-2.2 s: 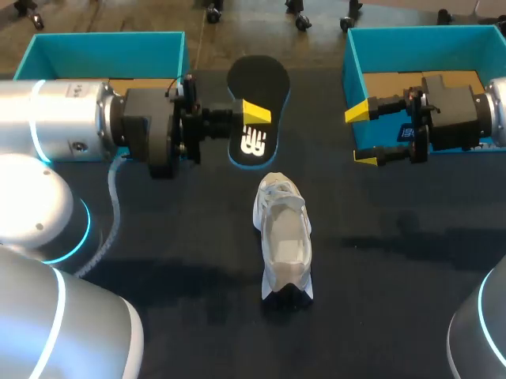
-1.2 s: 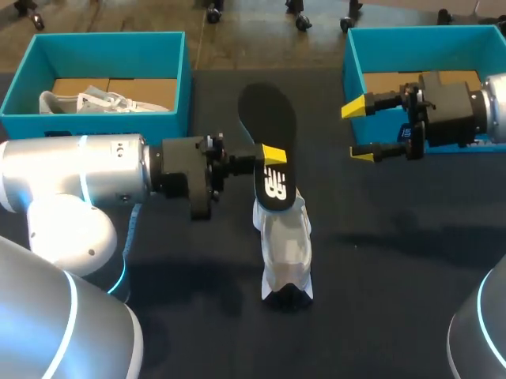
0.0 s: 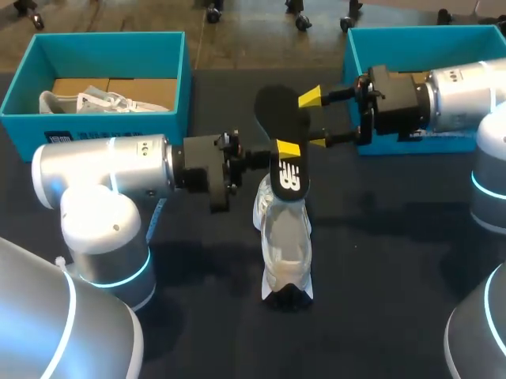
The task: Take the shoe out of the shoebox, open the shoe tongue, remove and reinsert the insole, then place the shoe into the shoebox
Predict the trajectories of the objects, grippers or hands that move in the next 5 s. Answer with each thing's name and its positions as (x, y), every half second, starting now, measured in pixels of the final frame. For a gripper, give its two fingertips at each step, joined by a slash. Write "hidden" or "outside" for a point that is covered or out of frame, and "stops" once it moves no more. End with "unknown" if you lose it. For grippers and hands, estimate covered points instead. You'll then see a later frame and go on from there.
black insole with white logo: (285, 142) (286, 140) (287, 140) (285, 143) (285, 144) (285, 145) (287, 145) (292, 152) stops
robot's left gripper: (299, 152)/(299, 154) (303, 149)/(303, 151) (303, 149)/(302, 151) (301, 153)/(301, 155) (301, 156)/(301, 157) (301, 156)/(301, 157) (301, 154)/(301, 159) (282, 139)/(275, 169) (268, 130)/(251, 164) (275, 73)/(246, 113) (295, 38)/(257, 78)
robot's right gripper: (299, 106)/(304, 136) (288, 120)/(292, 141) (285, 125)/(287, 141) (287, 130)/(289, 143) (286, 134)/(287, 144) (287, 137)/(287, 146) (289, 140)/(289, 142) (294, 146)/(295, 148) stops

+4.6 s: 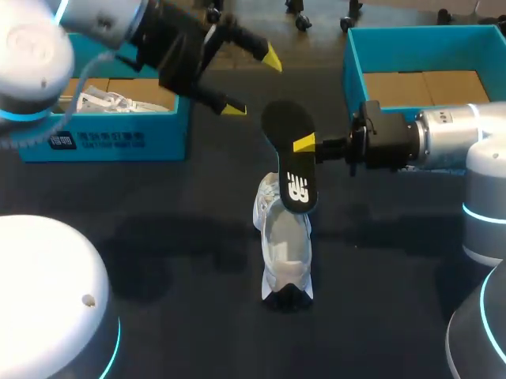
robot's left gripper: (279, 69)/(247, 108) (304, 35)/(264, 74) (310, 64)/(260, 83) (316, 66)/(263, 70) (306, 61)/(254, 64) (286, 75)/(234, 91) (269, 102)/(225, 129) (257, 120)/(226, 153) (252, 122)/(238, 161) (273, 122)/(273, 160) (285, 126)/(289, 148)

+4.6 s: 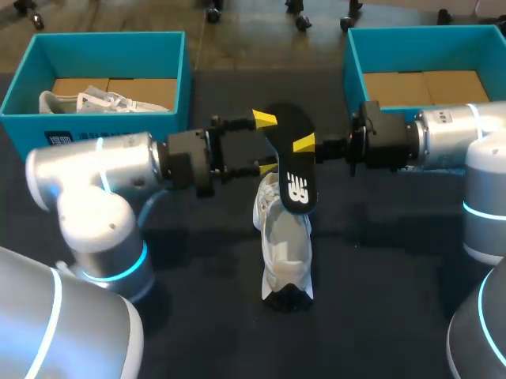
black insole with white logo: (292, 156) (292, 156) (292, 156) (292, 156) (292, 155) (286, 166) (280, 177) (274, 188) (260, 206) (246, 226) (238, 248)
robot's left gripper: (277, 123)/(279, 158) (287, 127)/(291, 147) (293, 129)/(294, 143) (289, 131)/(289, 141) (290, 132)/(290, 138) (293, 135)/(293, 137) (281, 156)/(281, 158) (273, 165)/(272, 167) (258, 176)/(257, 179) (256, 214)/(255, 217) (253, 231)/(251, 234)
robot's right gripper: (293, 150)/(294, 151) (293, 150)/(293, 151) (293, 150)/(293, 151) (293, 150)/(293, 151) (293, 150)/(294, 151) (294, 148)/(295, 153) (324, 143)/(331, 163) (343, 140)/(352, 159) (354, 168)/(363, 164) (354, 201)/(357, 177) (355, 219)/(355, 187)

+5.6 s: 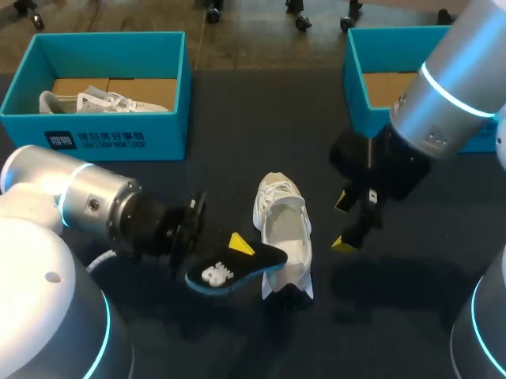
black insole with white logo: (236, 267) (243, 266) (250, 265) (258, 264) (257, 260) (259, 257) (266, 255) (274, 254) (281, 251) (287, 248) (288, 251)
robot's left gripper: (252, 255)/(251, 258) (269, 257)/(268, 261) (272, 254)/(271, 258) (273, 255)/(272, 258) (272, 253)/(272, 256) (272, 248)/(271, 251) (276, 252)/(275, 255) (280, 247)/(280, 250) (284, 247)/(284, 250) (287, 244)/(287, 246) (289, 240)/(289, 248)
robot's right gripper: (339, 249)/(341, 213) (332, 259)/(333, 223) (331, 263)/(330, 225) (322, 262)/(320, 225) (325, 264)/(324, 227) stops

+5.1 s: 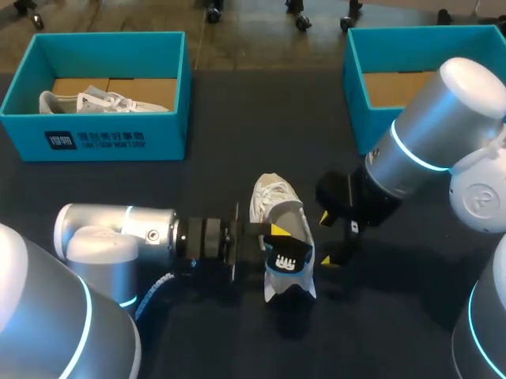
black insole with white logo: (288, 252) (287, 250) (288, 242) (288, 243) (285, 240) (287, 235) (287, 234) (286, 232) (283, 231) stops
robot's left gripper: (290, 237)/(289, 250) (295, 244)/(294, 254) (293, 244)/(293, 247) (298, 236)/(297, 253) (294, 248)/(294, 250) (297, 240)/(297, 242) (299, 241)/(299, 245) (295, 241)/(295, 244) (302, 230)/(302, 246) (293, 241)/(293, 243) (300, 228)/(300, 246)

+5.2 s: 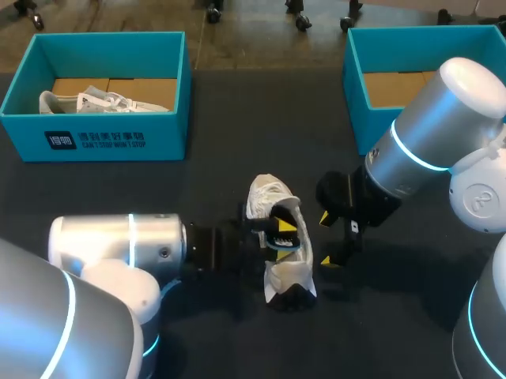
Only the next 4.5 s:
robot's left gripper: (295, 230)/(294, 247) (293, 243)/(293, 246) (301, 228)/(300, 247) (289, 239)/(288, 246) (297, 243)/(296, 248) (290, 219)/(280, 255) (280, 211)/(264, 246) (259, 196)/(231, 228) (231, 197)/(218, 205) (223, 197)/(222, 197)
robot's right gripper: (327, 264)/(325, 228) (327, 264)/(325, 228) (327, 264)/(325, 228) (327, 264)/(325, 228) (327, 264)/(325, 228) (332, 261)/(330, 225) (374, 247)/(367, 211) (401, 243)/(392, 207) stops

